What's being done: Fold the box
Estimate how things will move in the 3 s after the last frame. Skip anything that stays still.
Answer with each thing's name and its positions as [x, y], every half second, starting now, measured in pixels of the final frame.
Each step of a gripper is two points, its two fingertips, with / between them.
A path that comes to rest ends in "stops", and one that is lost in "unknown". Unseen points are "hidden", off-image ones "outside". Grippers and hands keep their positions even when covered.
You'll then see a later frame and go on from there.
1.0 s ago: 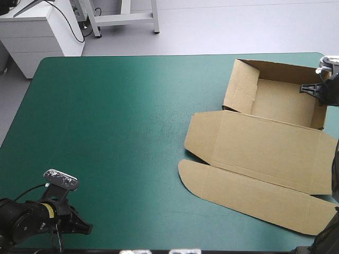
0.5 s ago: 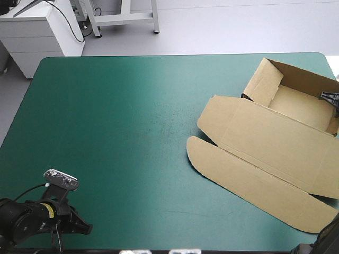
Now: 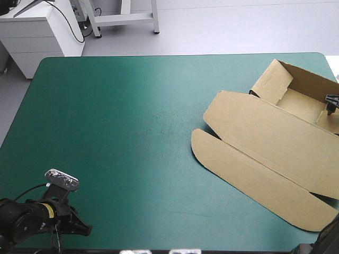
left gripper: [29, 201]/[76, 211] [29, 201]/[76, 211] [30, 198]/[78, 208] [32, 195]/[80, 204] [34, 192]/[83, 201] [40, 194]/[88, 202] [45, 197]/[94, 203]
right gripper: [329, 115]/[338, 119] outside outside outside [288, 143]/[332, 140] [281, 175]/[326, 173] [273, 208]/[319, 208]

